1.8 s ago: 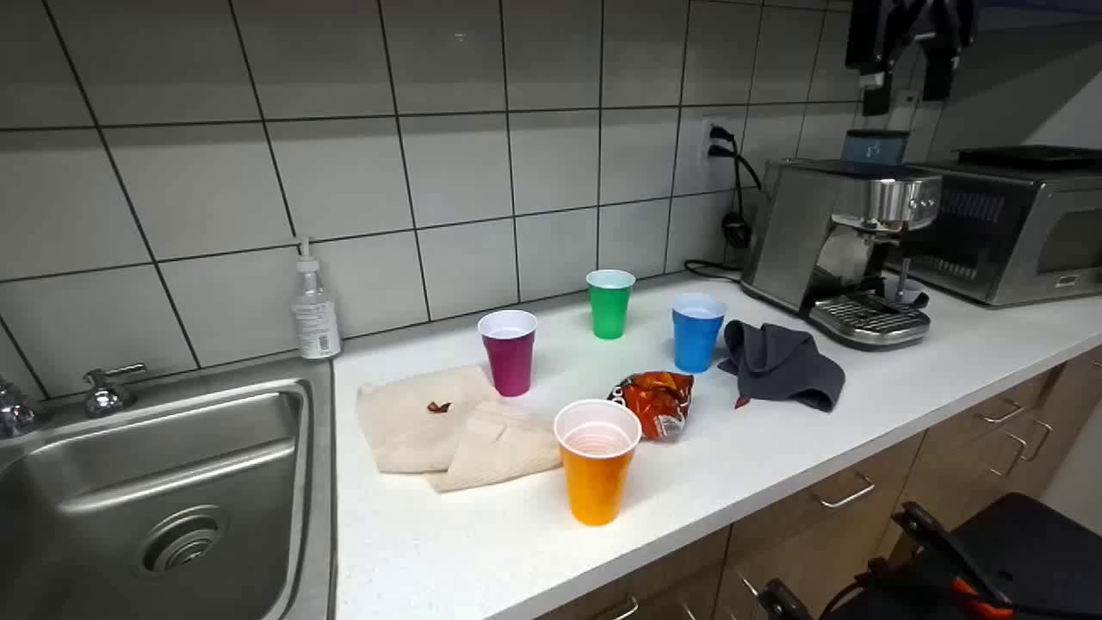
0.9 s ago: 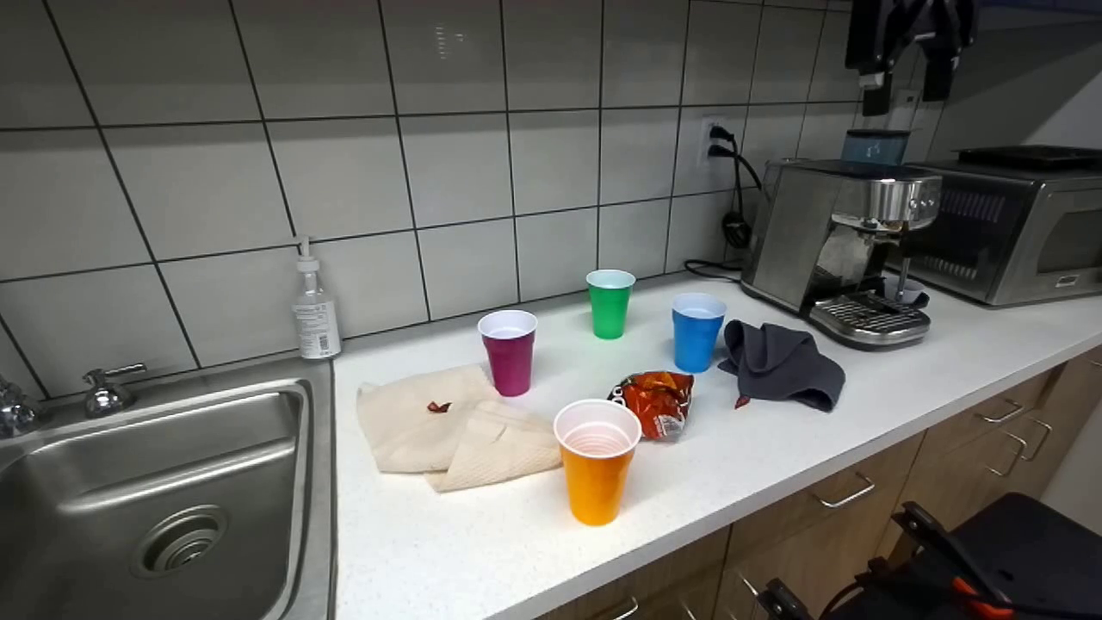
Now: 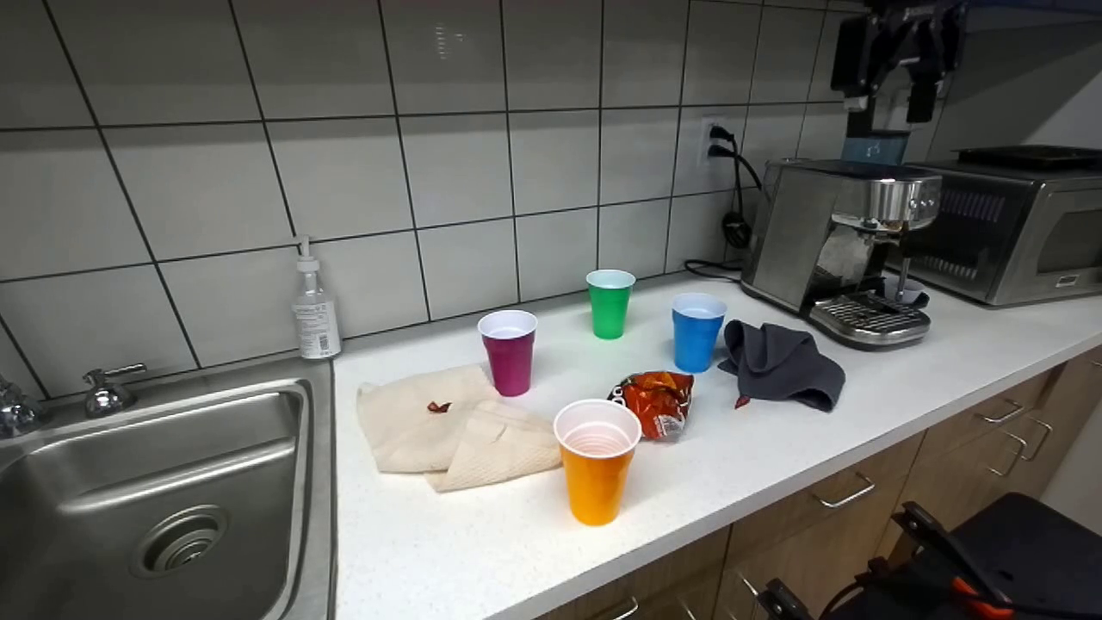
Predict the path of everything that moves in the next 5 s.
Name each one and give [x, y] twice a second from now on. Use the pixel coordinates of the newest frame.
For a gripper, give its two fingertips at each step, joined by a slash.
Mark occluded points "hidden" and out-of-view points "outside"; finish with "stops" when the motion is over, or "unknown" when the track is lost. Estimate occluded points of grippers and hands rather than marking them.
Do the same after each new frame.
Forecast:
gripper: [915, 121]/[863, 135] [899, 161]/[845, 177] [886, 191]/[828, 206] [874, 218]/[811, 231] [861, 246]/[795, 257] [841, 269]/[776, 278] [821, 279]/[759, 287] [798, 286]/[740, 293] [773, 294]/[719, 301] [753, 300]/[700, 308] [753, 301]/[701, 309]

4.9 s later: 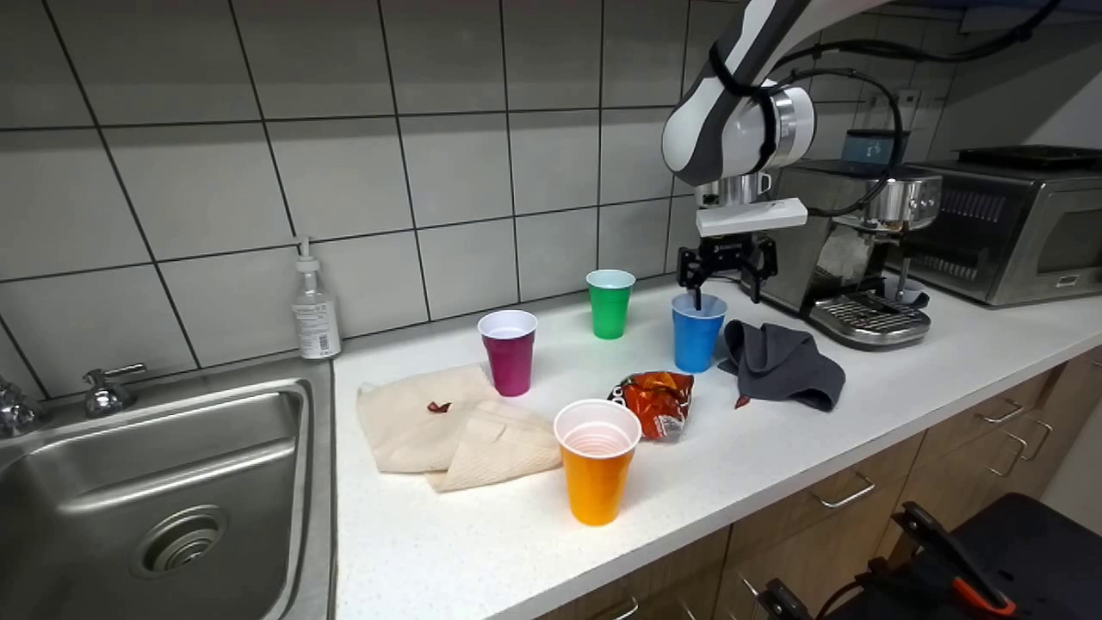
blue plastic cup: [696, 331] [696, 331] [696, 331] [696, 331] [696, 330] [697, 328] [697, 318] [697, 301] [700, 294] [705, 292] [718, 294]
gripper: [753, 301]/[701, 309] [753, 301]/[701, 309] [750, 305]/[699, 312] [742, 317]/[704, 322] [728, 324]/[720, 325] [724, 322]/[721, 322] [723, 308]/[720, 309] [724, 290]/[721, 290] [725, 286]/[722, 287] [732, 285]/[729, 286] [743, 285]/[740, 286]

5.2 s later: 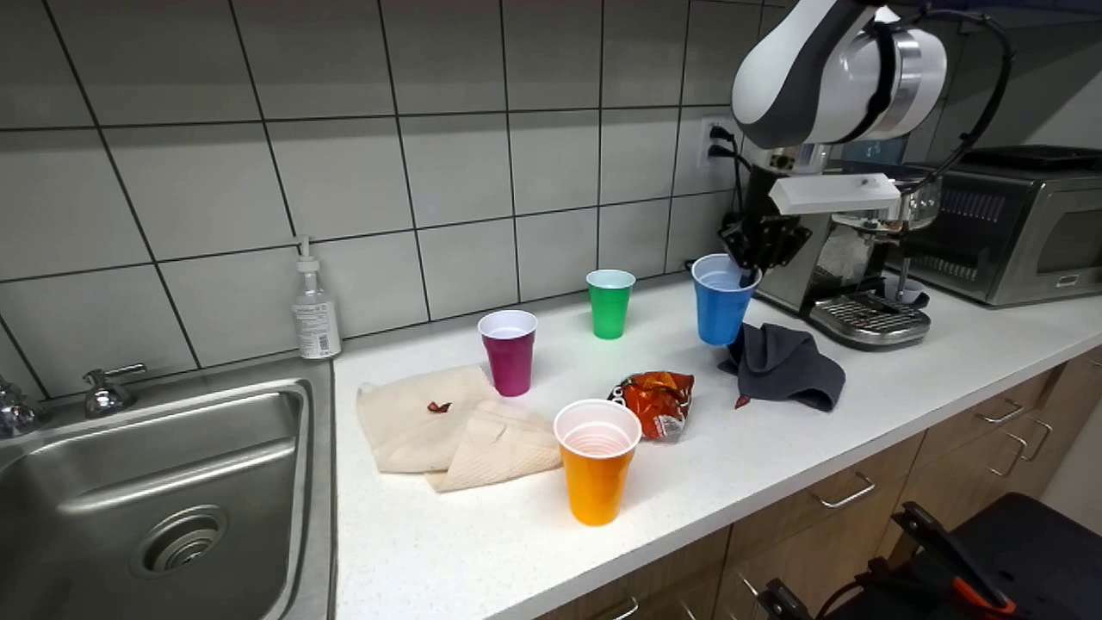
blue plastic cup: [723, 296] [733, 298] [720, 303] [681, 304] [663, 302] [650, 306] [634, 316] [625, 331] [618, 347] [611, 364] [603, 373]
gripper: [750, 288]/[747, 288] [765, 290]/[761, 290] [751, 292]/[748, 293] [711, 295]/[708, 295] [696, 288]/[692, 288] [681, 290]/[678, 291] [664, 298]/[661, 299] [660, 309]/[656, 310] [652, 322]/[649, 323] [645, 340]/[641, 342] [640, 351]/[636, 352]

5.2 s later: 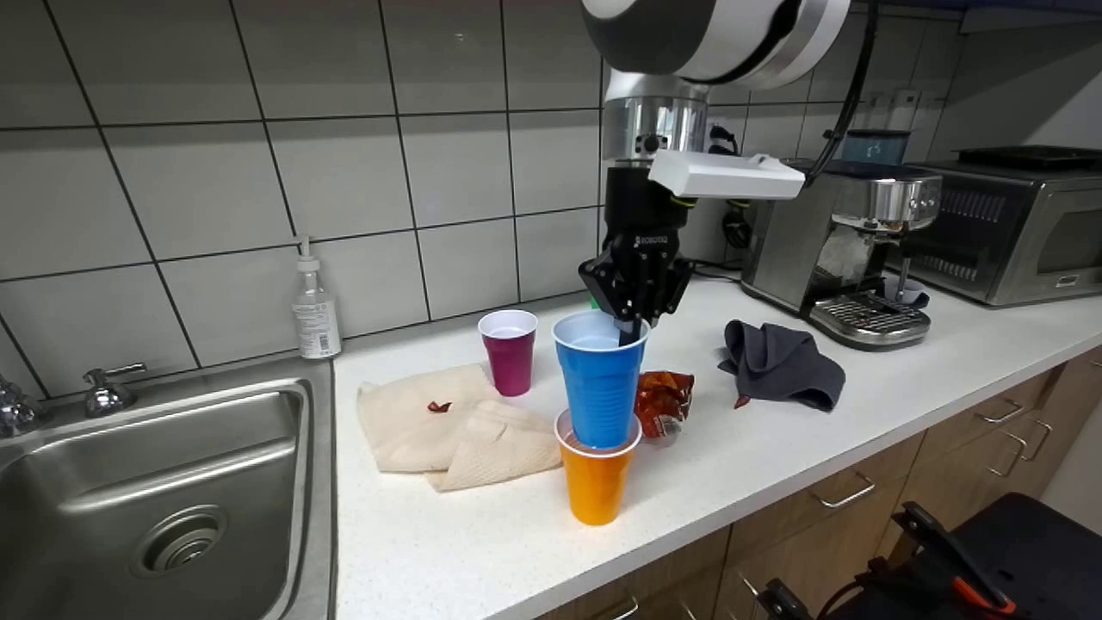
blue plastic cup: [599, 375] [591, 376] [589, 385] [593, 399] [600, 412] [606, 425] [610, 433] [610, 437] [616, 451] stops
gripper: [635, 351]/[631, 352] [625, 353]/[621, 354] [622, 361]/[618, 362] [624, 374]/[621, 375] [630, 387]/[626, 388] [639, 402]/[636, 403] [641, 410]/[638, 412] [640, 414]/[636, 415] [653, 404]/[619, 417] [661, 390]/[605, 412] [661, 387]/[605, 409]

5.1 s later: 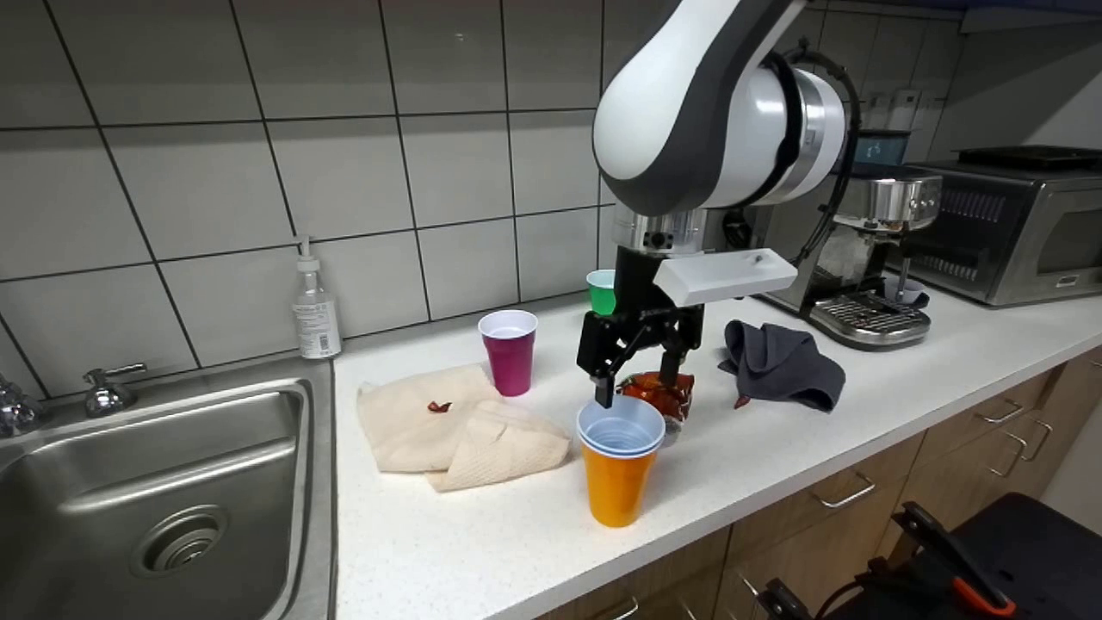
gripper: [663, 383]/[607, 404] [673, 350]/[618, 365] [683, 321]/[627, 332] [671, 301]/[615, 310] [665, 299]/[610, 306] [665, 298]/[610, 306] [664, 299]/[609, 307] [649, 294]/[595, 301] [625, 289]/[573, 296] [602, 297]/[550, 304] [581, 300]/[529, 306]

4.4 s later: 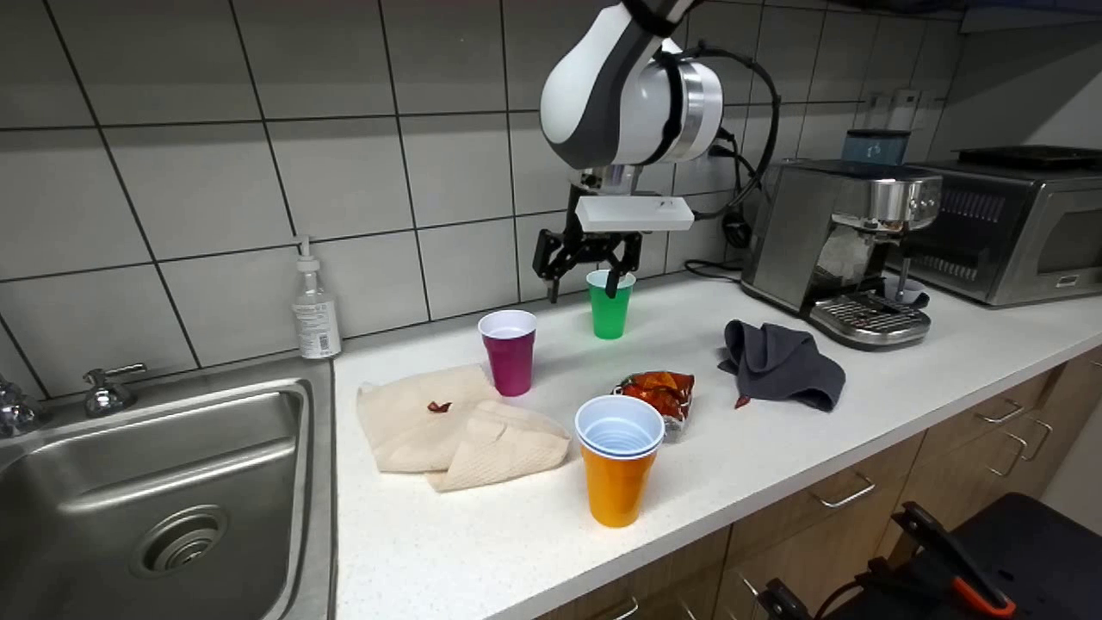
gripper: [607, 295]/[555, 302] [585, 299]/[532, 306] [572, 302]/[520, 308] [562, 311]/[511, 318] [560, 313]/[509, 320] [560, 313]/[509, 320] [560, 313]/[509, 320] [560, 313]/[509, 320] [558, 318]/[507, 326] [541, 331]/[511, 336] [528, 331]/[526, 332]

